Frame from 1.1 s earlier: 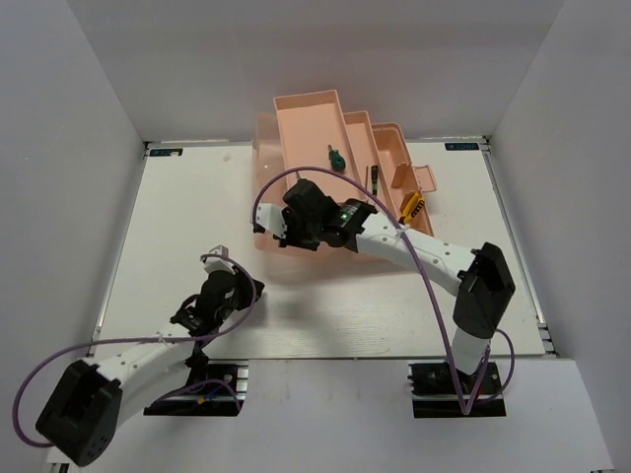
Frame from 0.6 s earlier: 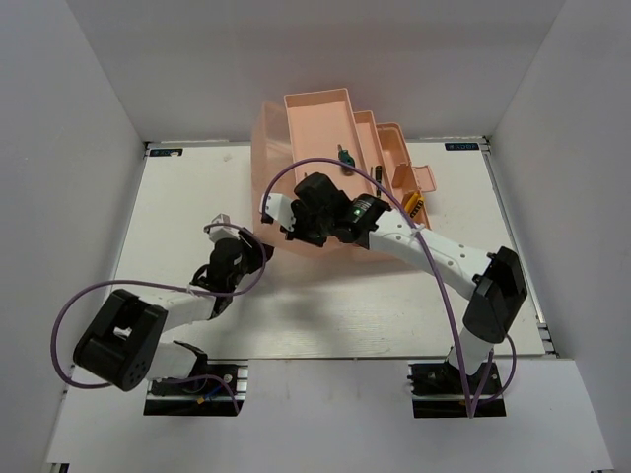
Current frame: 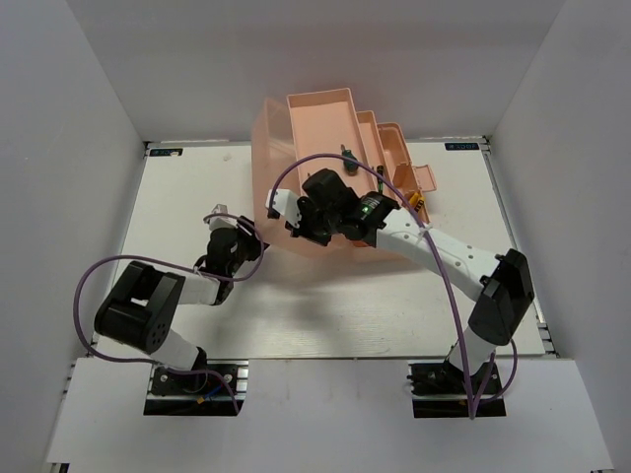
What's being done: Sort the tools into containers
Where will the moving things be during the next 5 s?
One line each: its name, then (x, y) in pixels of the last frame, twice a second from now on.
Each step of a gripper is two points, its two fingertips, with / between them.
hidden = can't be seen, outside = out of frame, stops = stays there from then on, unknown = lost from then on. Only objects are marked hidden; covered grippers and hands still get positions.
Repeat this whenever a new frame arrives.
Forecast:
pink plastic toolbox with translucent lid: (337, 179) (337, 179) (339, 178) (347, 175) (362, 171) (376, 166) (386, 177) stops
stubby green screwdriver: (349, 159) (351, 159) hidden (366, 162) (384, 168) (402, 174) stops
stubby green screwdriver with orange cap: (314, 188) (315, 188) hidden (331, 192) (348, 195) (365, 198) stops
robot's left gripper: (267, 237)/(276, 228) (267, 231)/(276, 222) (267, 225)/(276, 217) (272, 195)/(282, 188) (304, 157)/(312, 154) (338, 152)/(343, 153) (354, 167)/(359, 169) (310, 171)/(329, 173) (320, 215)/(337, 217) (331, 229)/(347, 233) (299, 227)/(323, 233)
robot's right gripper: (302, 235)/(302, 234) (302, 249)/(304, 228) (318, 165)/(318, 165) (457, 161)/(457, 161) (428, 208)/(428, 208) (425, 209)/(425, 209) (423, 210)/(423, 210) (430, 206)/(433, 206) (427, 198)/(430, 198) (443, 208)/(447, 208) (447, 208)/(465, 208)

